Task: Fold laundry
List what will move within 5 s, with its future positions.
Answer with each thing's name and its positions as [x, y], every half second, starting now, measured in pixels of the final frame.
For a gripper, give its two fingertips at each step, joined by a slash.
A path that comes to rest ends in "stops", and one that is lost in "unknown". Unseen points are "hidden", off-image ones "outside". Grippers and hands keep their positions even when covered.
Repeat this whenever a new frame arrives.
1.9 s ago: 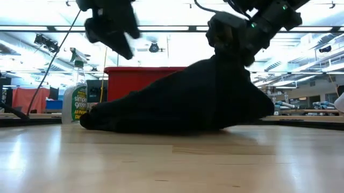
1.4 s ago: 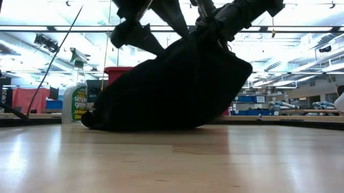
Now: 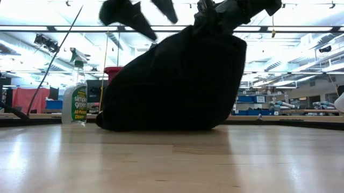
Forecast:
black garment: [176, 84] [170, 79] [169, 78] [169, 77] [178, 72] [194, 74] [185, 85] [174, 94] [160, 101] [163, 110] [172, 109]
robot's left gripper: [157, 37]/[176, 21] [136, 40]/[153, 41] [144, 42]/[162, 44] [155, 55]/[168, 62] [145, 39]/[146, 40] [132, 14]/[132, 14] [126, 47]/[126, 47] [108, 64]/[108, 64] [131, 71]/[131, 71] [146, 74]/[146, 73] [159, 68]/[160, 68]
robot's right gripper: [179, 48]/[179, 50] [170, 39]/[171, 40] [169, 37]/[169, 38] [169, 38]/[170, 39] [174, 24]/[175, 26] [217, 42]/[215, 47] [250, 65]/[232, 83] [249, 35]/[231, 54] [198, 59]/[193, 76] [166, 70]/[173, 83] [164, 70]/[180, 82]

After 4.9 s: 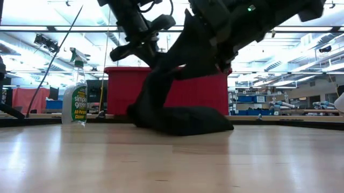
black garment: [171, 110] [177, 106] [182, 101] [199, 86] [222, 75] [226, 96] [202, 113] [188, 116] [187, 117] [185, 112] [176, 113]
robot's left gripper: [157, 69]/[157, 69] [163, 65]/[164, 65] [164, 64]/[165, 64] [158, 57]/[158, 56] [124, 23]/[124, 22] [151, 59]/[151, 59] [142, 95]/[142, 95] [139, 104]/[140, 103] [136, 77]/[137, 70] [144, 56]/[143, 43] [149, 63]/[148, 53]
robot's right gripper: [160, 67]/[175, 78] [182, 72]/[198, 80] [186, 93]/[203, 96] [199, 63]/[199, 64] outside [283, 61]/[282, 63] [260, 94]/[260, 96] [245, 111]/[245, 112] [243, 114]/[243, 115] [218, 82]/[218, 84] [215, 101]/[215, 102]

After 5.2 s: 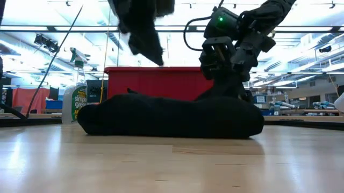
black garment: [175, 115] [158, 116] [144, 117] [140, 117] [138, 118] [155, 118] [167, 118] [167, 118] [167, 118] [171, 118] [190, 119]
robot's left gripper: [161, 66]/[161, 56] [144, 105]/[145, 102] [123, 106]/[121, 105] [156, 74]/[153, 68] [113, 111]/[110, 110] [79, 88]/[71, 84] [92, 102]/[96, 92] [95, 111]/[112, 88] [83, 118]/[104, 94] [98, 128]/[118, 104] [112, 126]/[129, 95]
robot's right gripper: [211, 106]/[211, 107] [213, 113]/[216, 118] [242, 120]/[247, 124] [178, 82]/[180, 88] [186, 127]/[188, 127] [205, 129]/[204, 131] [204, 71]/[204, 78] [203, 64]/[202, 76] [196, 57]/[196, 71] [195, 56]/[194, 70] [198, 51]/[194, 65]

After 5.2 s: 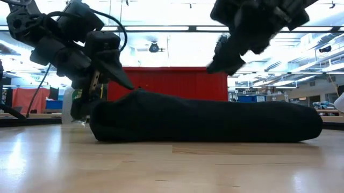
black garment: [202, 119] [200, 121] [204, 120] [208, 120] [196, 102] [177, 108] [180, 109] [183, 110] [193, 95] [212, 79] [208, 85]
robot's left gripper: [119, 120]/[133, 90] [113, 134]/[127, 108] [121, 135]/[134, 107] [143, 122]/[145, 118] [149, 76]/[149, 73] [129, 81]/[129, 78] [131, 83]/[130, 81] [135, 86]/[134, 82] [131, 54]/[130, 33] [117, 20]/outside [109, 16]/outside
robot's right gripper: [214, 52]/[205, 68] [215, 105]/[207, 113] [210, 103]/[203, 110] [206, 100]/[200, 107] [211, 41]/[207, 53] [192, 67]/[185, 79] [191, 90]/[170, 109] [197, 123]/[185, 131] [199, 86]/[198, 88] [214, 39]/[213, 43] [202, 61]/[201, 64]

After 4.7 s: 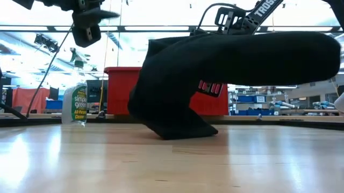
black garment: [218, 73] [203, 91] [202, 92] [200, 87] [204, 66] [209, 45] [215, 24] [259, 19] [304, 24] [329, 38] [332, 56]
robot's left gripper: [117, 15]/outside [106, 32]/[108, 2] [163, 89]/[166, 67] [178, 100]/[184, 56] [175, 98]/[183, 61] [183, 78]/[191, 46] outside outside outside outside outside
robot's right gripper: [213, 41]/[212, 44] [199, 64]/[198, 67] [198, 64]/[198, 67] [195, 58]/[195, 61] [198, 47]/[197, 49] [201, 33]/[200, 36] outside outside outside outside outside

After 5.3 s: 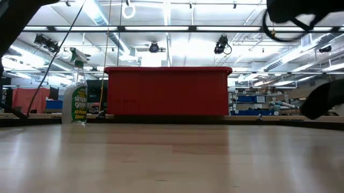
black garment: [333, 67] [334, 79] [334, 85] [333, 82] [333, 82] [333, 86] [331, 96] [331, 110] [331, 108] [331, 103] [331, 102]
robot's right gripper: outside outside outside outside outside/[301, 14] outside outside outside/[337, 95] outside [342, 82]/outside [314, 50]/[319, 73]

